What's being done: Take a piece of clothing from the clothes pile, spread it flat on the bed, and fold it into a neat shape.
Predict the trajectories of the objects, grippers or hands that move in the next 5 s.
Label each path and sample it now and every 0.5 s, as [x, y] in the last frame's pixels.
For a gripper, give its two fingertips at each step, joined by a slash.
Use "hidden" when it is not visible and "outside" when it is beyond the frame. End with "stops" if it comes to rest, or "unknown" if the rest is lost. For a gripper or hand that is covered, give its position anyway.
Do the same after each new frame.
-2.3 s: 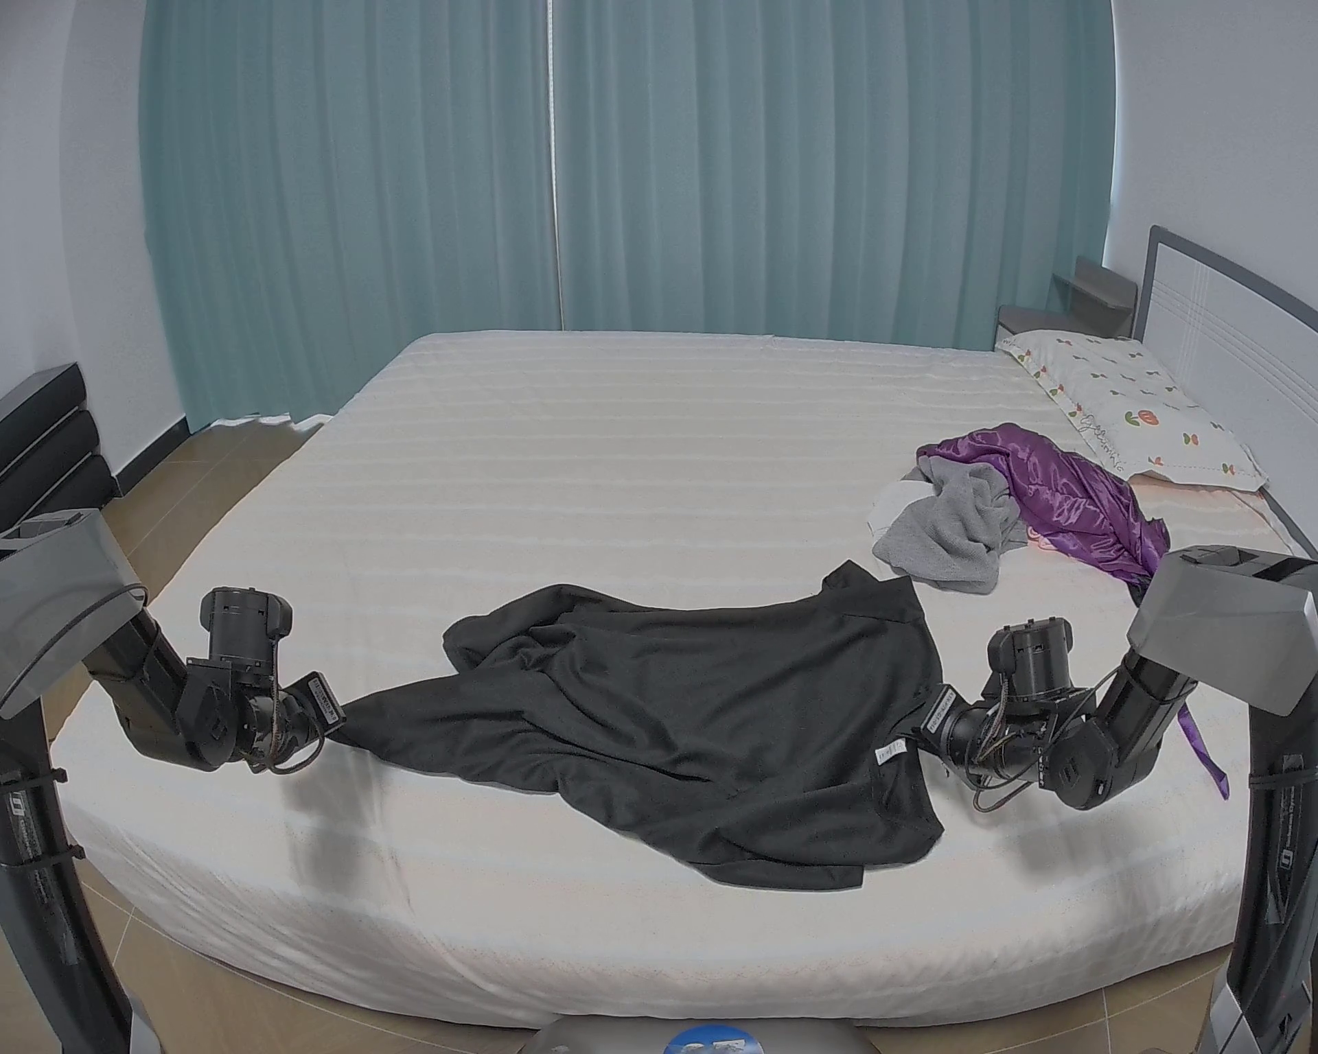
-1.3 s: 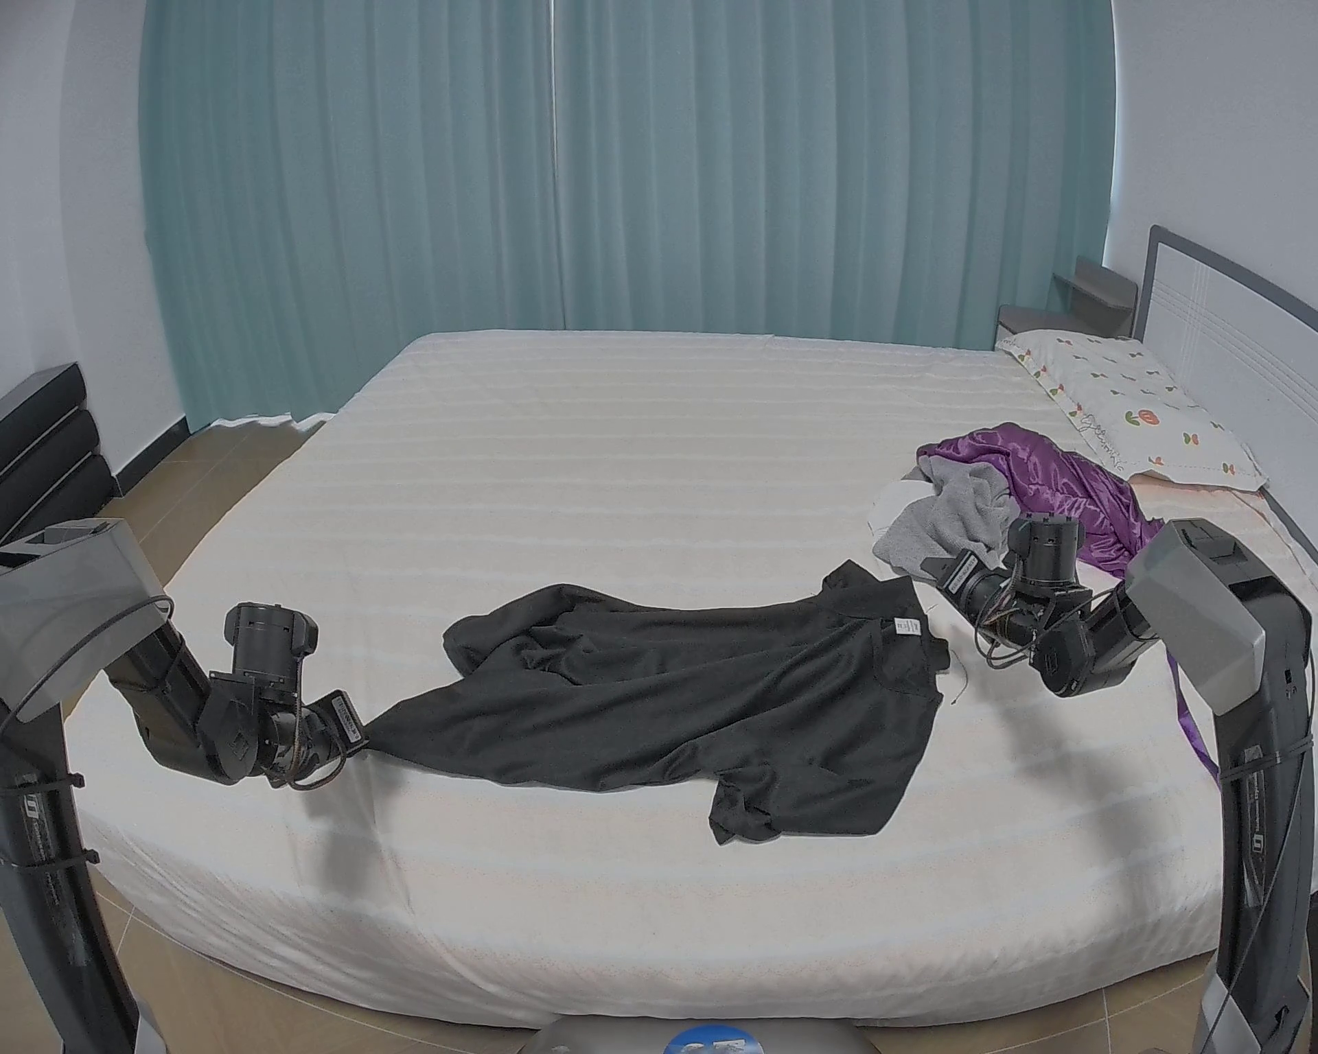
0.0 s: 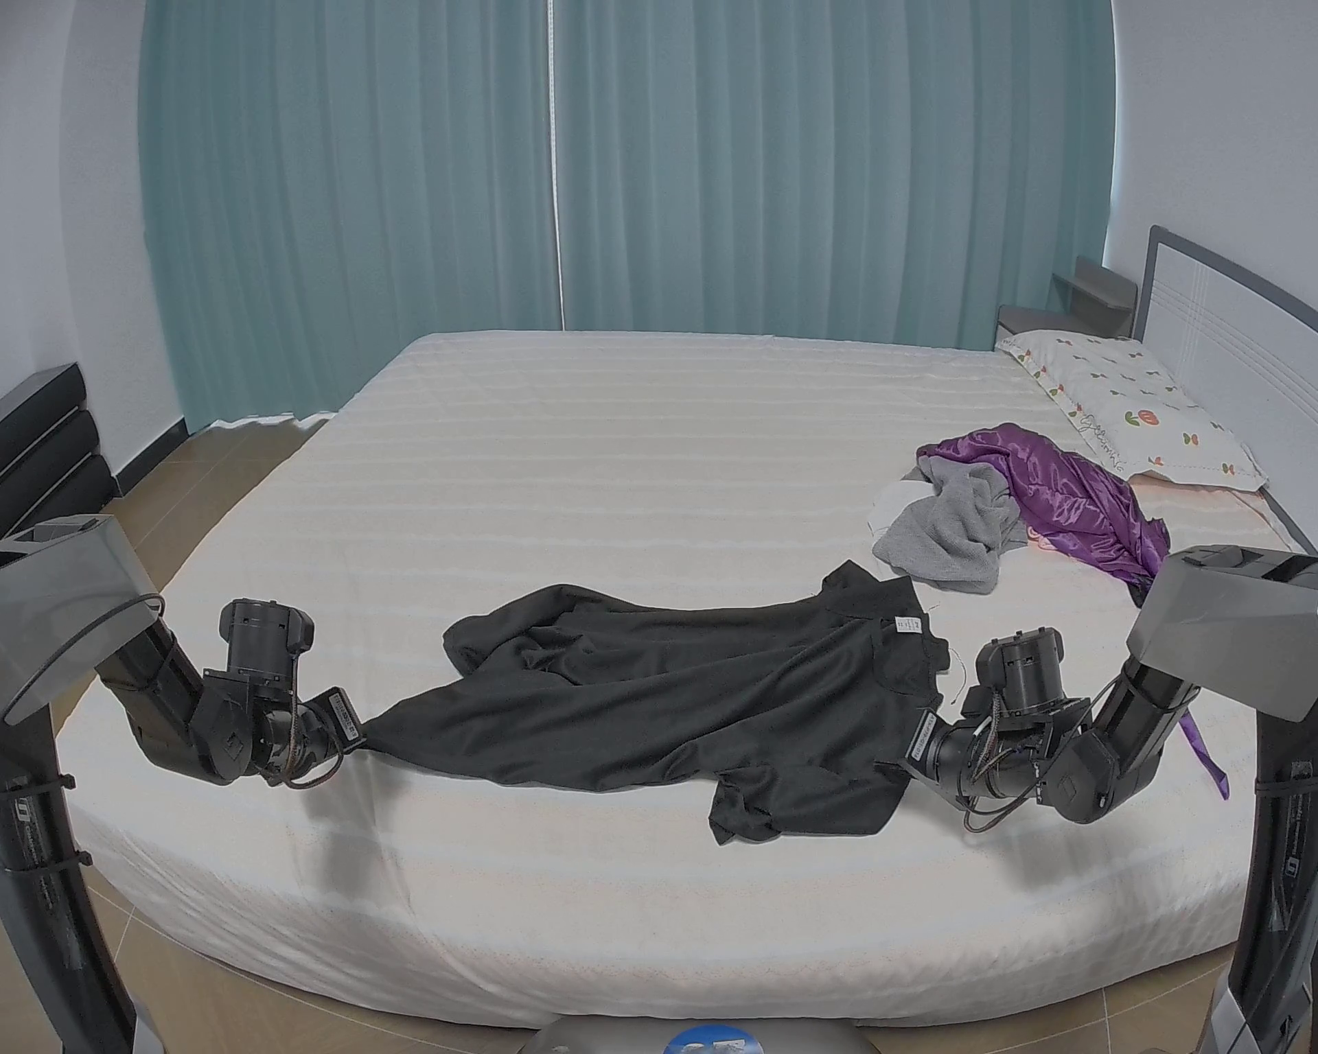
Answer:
robot's right gripper: [880, 757]/[887, 763] [883, 699]/[886, 701] [869, 637]/[882, 649] [868, 636]/[920, 691] [881, 732]/[939, 779] [888, 691]/[891, 694] [865, 695]/[916, 737] [875, 749]/[883, 756] [868, 677]/[872, 680] [848, 708]/[910, 750] [841, 739]/[907, 777]

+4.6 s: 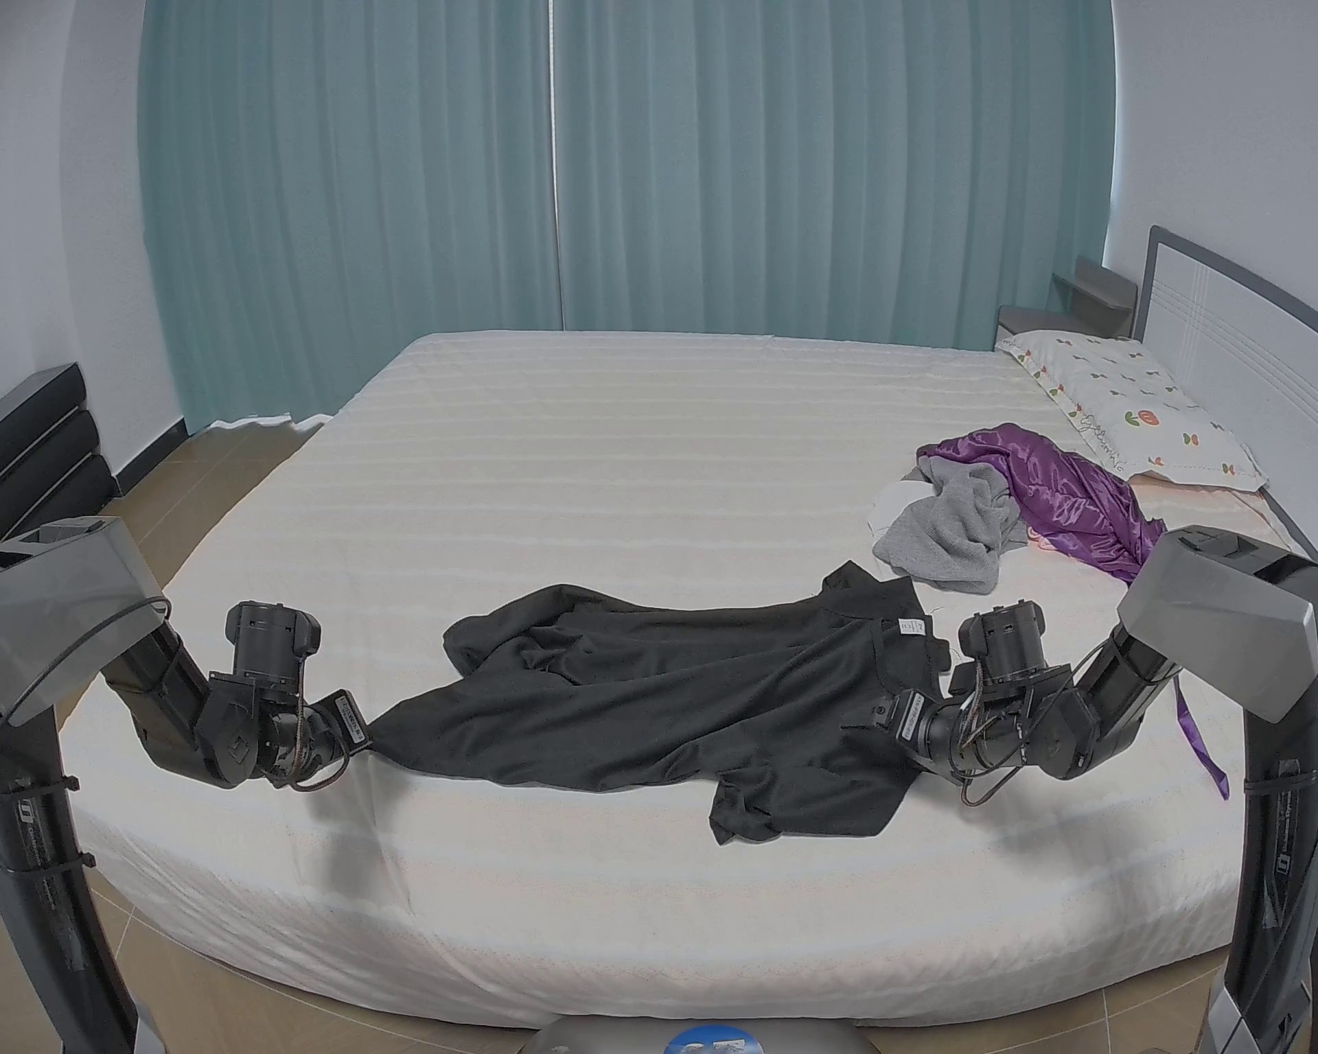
black T-shirt: [696, 702] [696, 702] [696, 702] [692, 696] [683, 677] [678, 669] [678, 669] [678, 669] [678, 669] [687, 695] [702, 738]
robot's left gripper: [339, 738]/[343, 736] [339, 737]/[343, 735] [339, 738]/[343, 736] [338, 736]/[343, 734] [339, 736]/[343, 733] [339, 736]/[343, 734] [338, 737]/[343, 734] [338, 737]/[342, 735] [338, 738]/[342, 736] [333, 748]/[338, 746] [318, 801]/[323, 800]
robot's right gripper: [846, 725]/[911, 764] [846, 737]/[912, 775] [856, 746]/[921, 785] [869, 717]/[872, 719] [865, 603]/[869, 606] [840, 598]/[897, 645] [839, 641]/[899, 690] [776, 719]/[843, 765] [801, 740]/[811, 747] [869, 762]/[872, 765] [983, 854]/[986, 857]

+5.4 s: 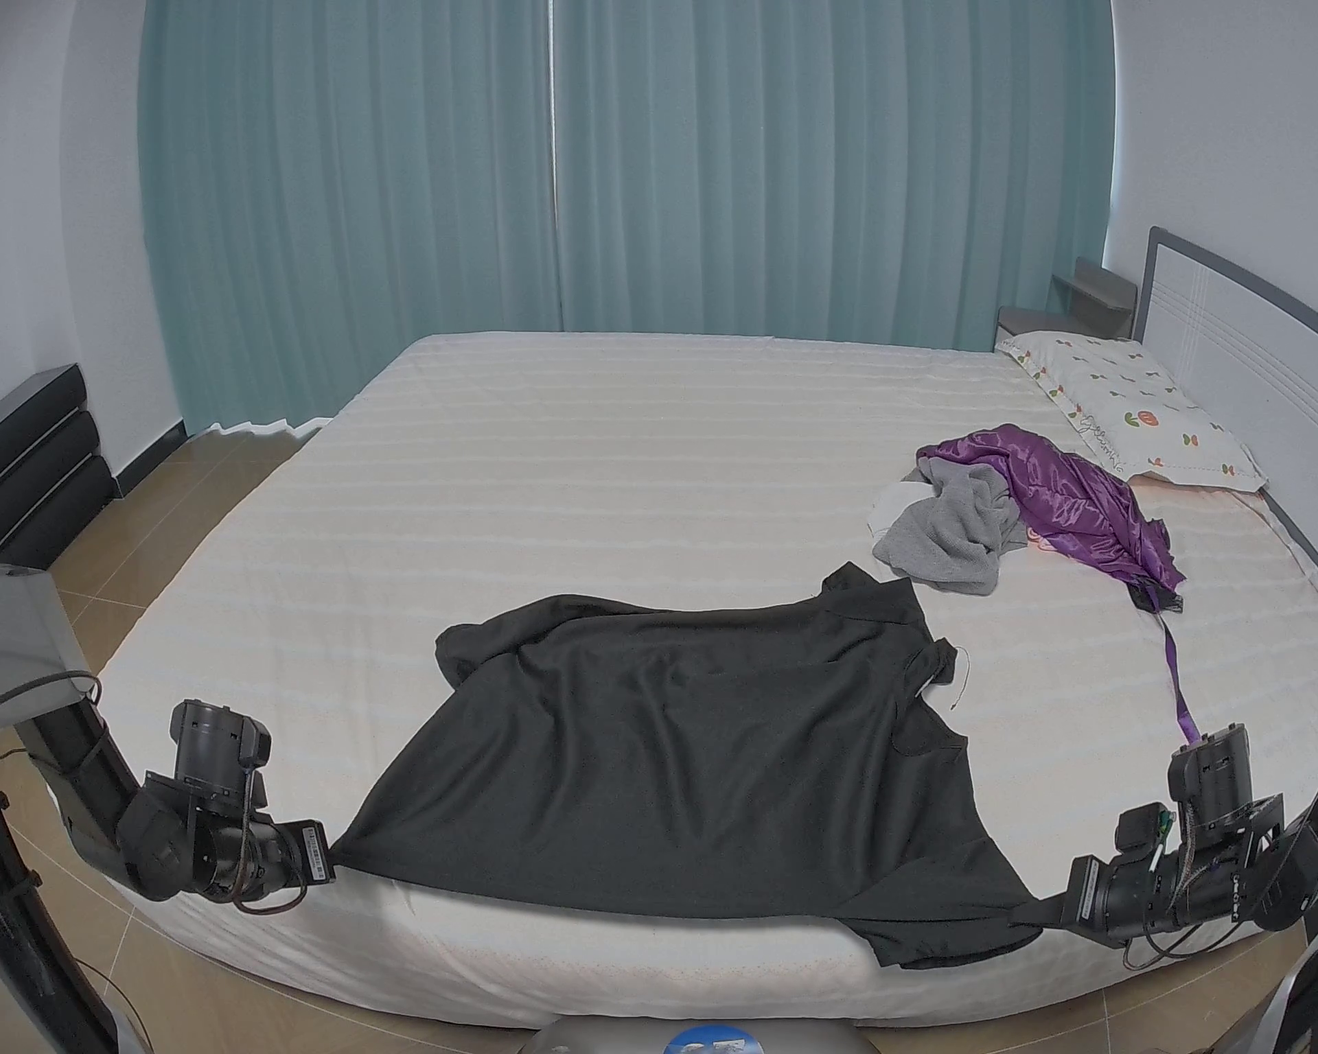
black T-shirt: [715, 772] [711, 785] [709, 790] [708, 790] [708, 790] [717, 790] [722, 790] [723, 790] [744, 790] [768, 797] [777, 799]
robot's left gripper: [305, 856]/[310, 855] [321, 891]/[326, 890] [292, 875]/[378, 857] [306, 863]/[386, 834] [310, 863]/[388, 831] [310, 865]/[388, 833] [310, 867]/[389, 835] [311, 855]/[389, 822] [310, 855]/[387, 822] [311, 852]/[388, 817] [312, 849]/[387, 810]
robot's right gripper: [1015, 915]/[1019, 916] [1019, 947]/[1023, 948] [997, 862]/[1052, 890] [980, 829]/[1033, 860] [958, 845]/[983, 860] [996, 863]/[999, 866] [1014, 878]/[1020, 882] [1010, 812]/[1051, 855] [1021, 778]/[1057, 826] stops

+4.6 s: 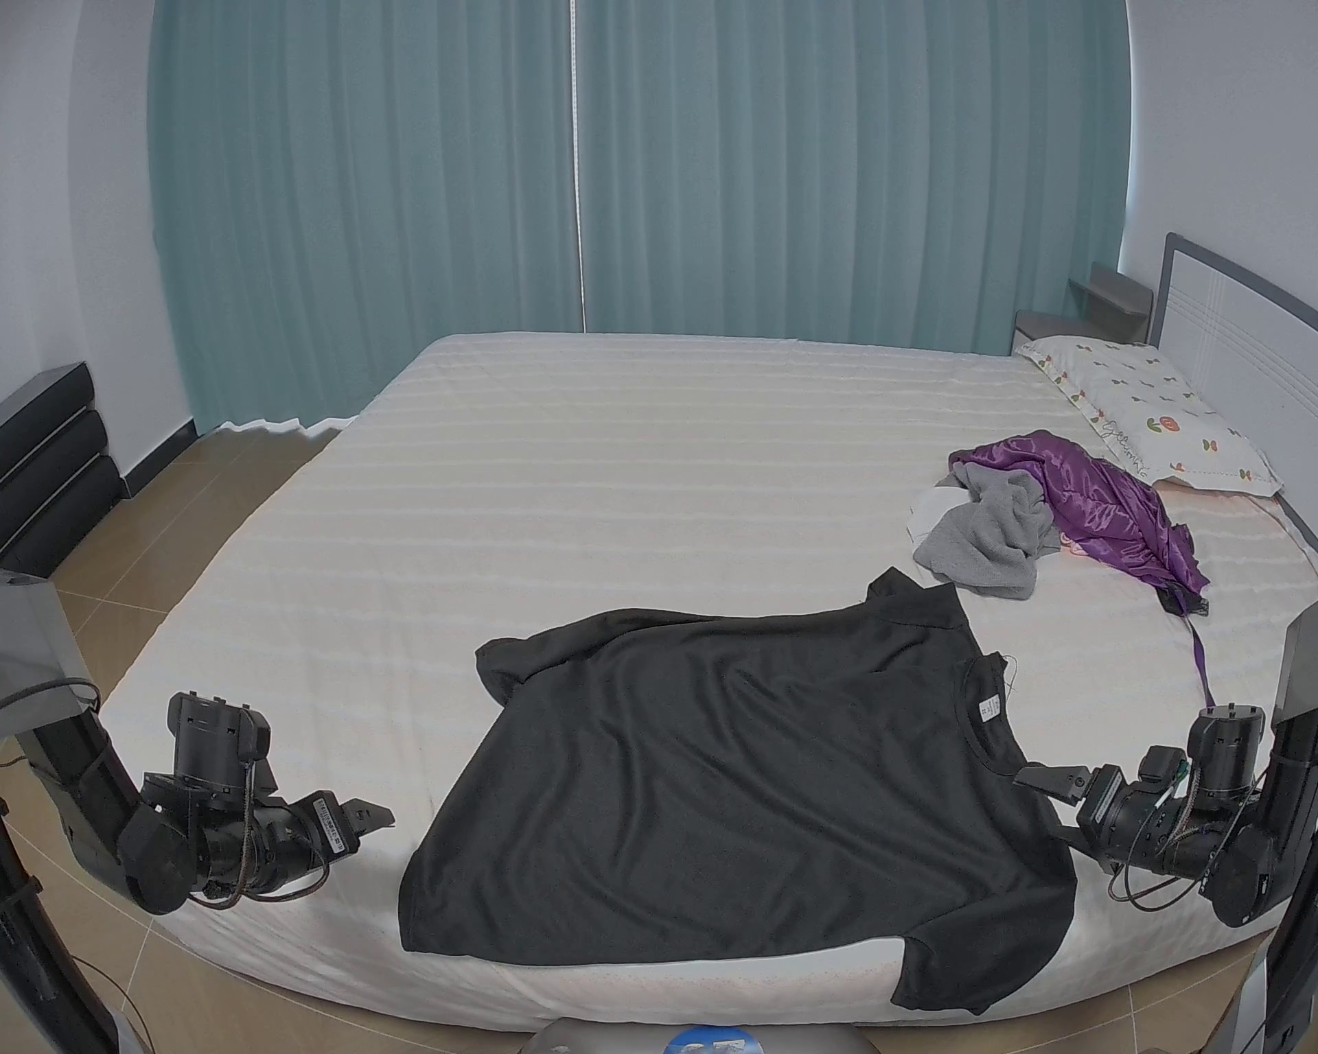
black T-shirt: [772, 799] [778, 799] [795, 805] [795, 808] [795, 826] [795, 830] [795, 830] [781, 820] [763, 807] stops
robot's left gripper: [312, 851]/[388, 816] [312, 848]/[386, 809] [315, 819]/[388, 775] [390, 716]/[460, 669] [431, 731]/[501, 684] [472, 714]/[539, 670] [510, 681]/[524, 672] [500, 623]/[504, 620] [485, 581]/[489, 579] [451, 613]/[513, 577] [422, 625]/[482, 579]

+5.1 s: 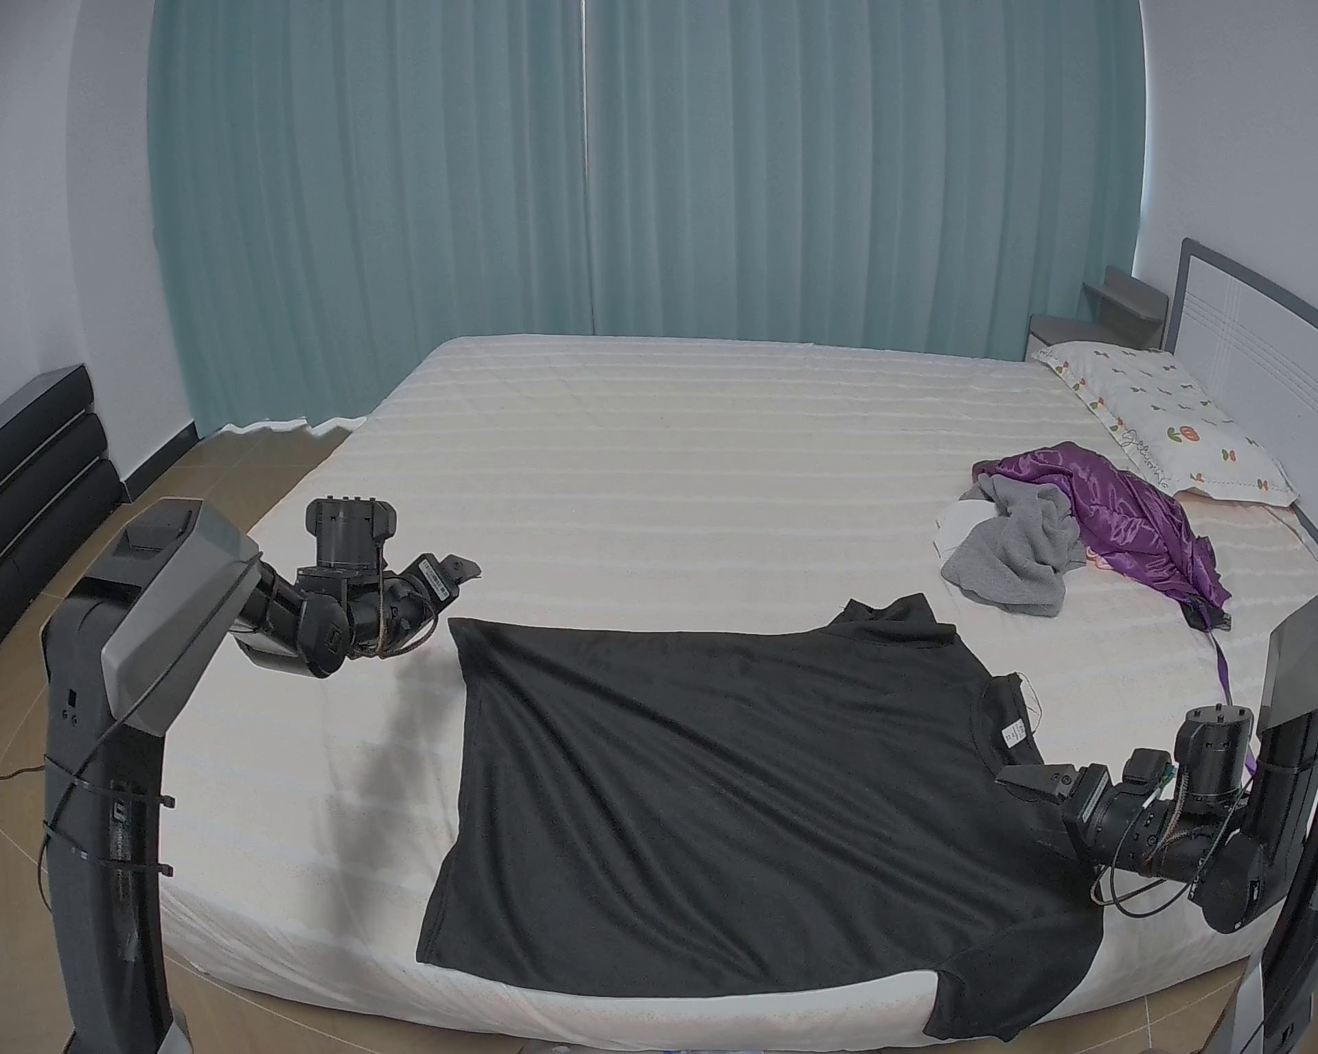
robot's left gripper: [417, 621]/[475, 570] [408, 713]/[465, 653] [418, 741]/[469, 673] [436, 755]/[485, 685] [438, 759]/[487, 689] [439, 760]/[488, 690] [438, 763]/[488, 695] [439, 767]/[489, 699] [439, 768]/[489, 700] [441, 765]/[490, 697] [437, 734]/[484, 666]
robot's right gripper: [1003, 776]/[1032, 833] [997, 741]/[1028, 798] [945, 617]/[985, 679] [905, 579]/[957, 626] [899, 578]/[951, 619] [909, 589]/[960, 625] [939, 598]/[941, 601] [936, 583]/[964, 610] [911, 617]/[933, 631] [948, 590]/[951, 592] [971, 559]/[974, 561]

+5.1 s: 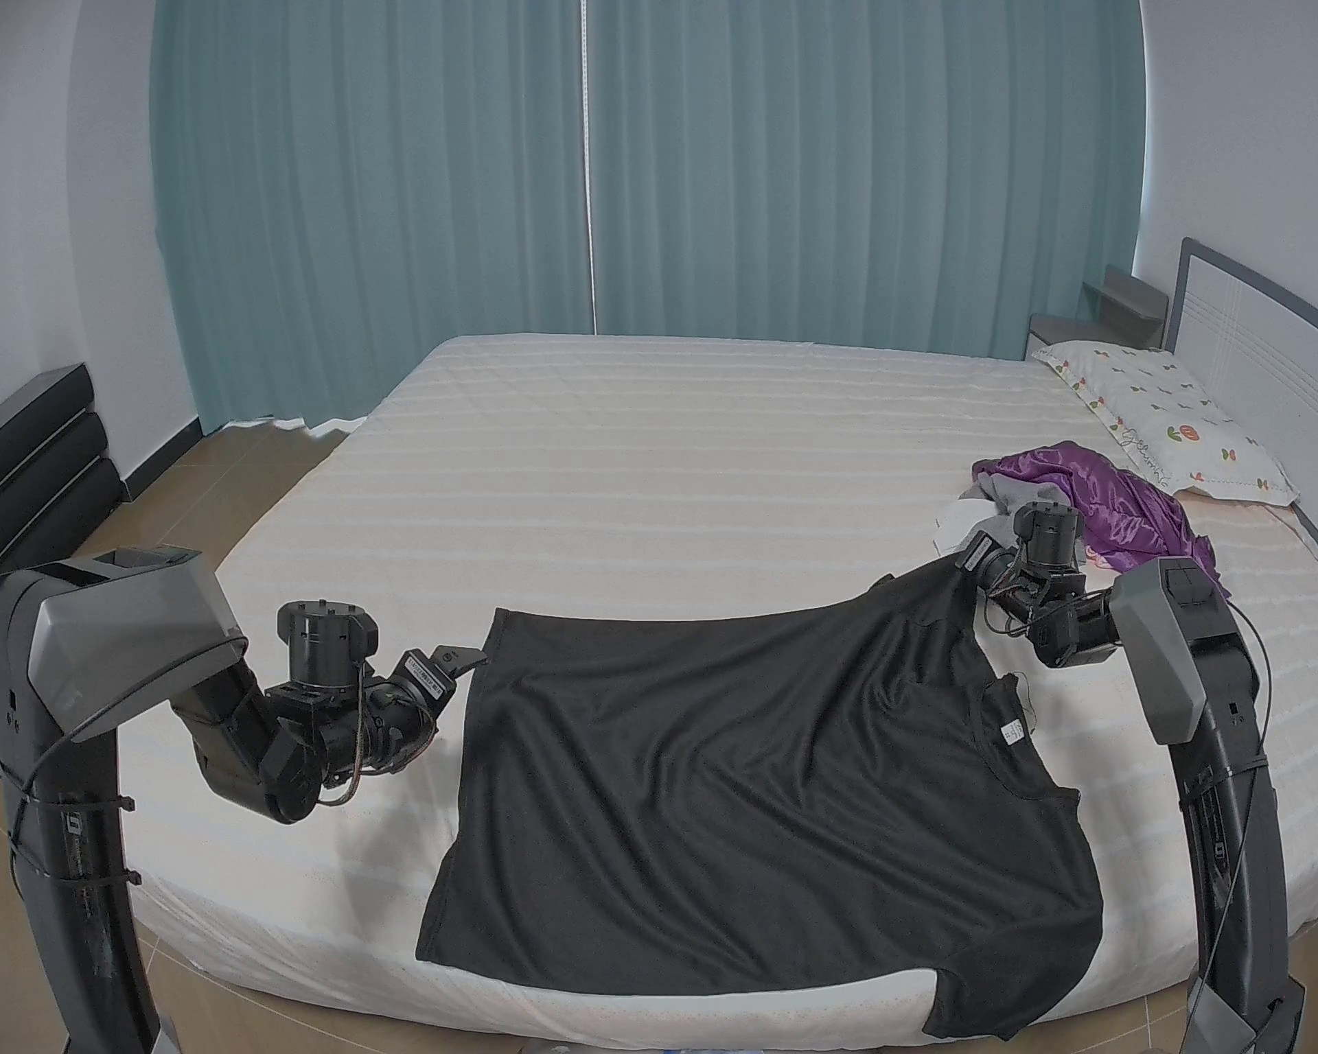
black T-shirt: [764, 799] [764, 799] [764, 799] [764, 799] [763, 795] [757, 774] [752, 759] [756, 773] stops
robot's left gripper: [435, 724]/[481, 656] [454, 650]/[504, 589] [482, 630]/[534, 576] [488, 636]/[538, 589] [490, 605]/[493, 602] [471, 574]/[473, 571] [469, 556]/[472, 553] [477, 577]/[482, 572] [449, 618]/[500, 567] [413, 680]/[469, 622] [392, 785]/[449, 717]
robot's right gripper: [974, 556]/[977, 559] [979, 561]/[982, 564] [974, 575]/[977, 578] [973, 573]/[975, 575] [974, 568]/[977, 570] [985, 539]/[988, 541] [991, 519]/[994, 521] [975, 561]/[978, 564] [963, 550]/[1009, 595] [986, 594]/[1030, 646] [995, 709]/[1036, 767]

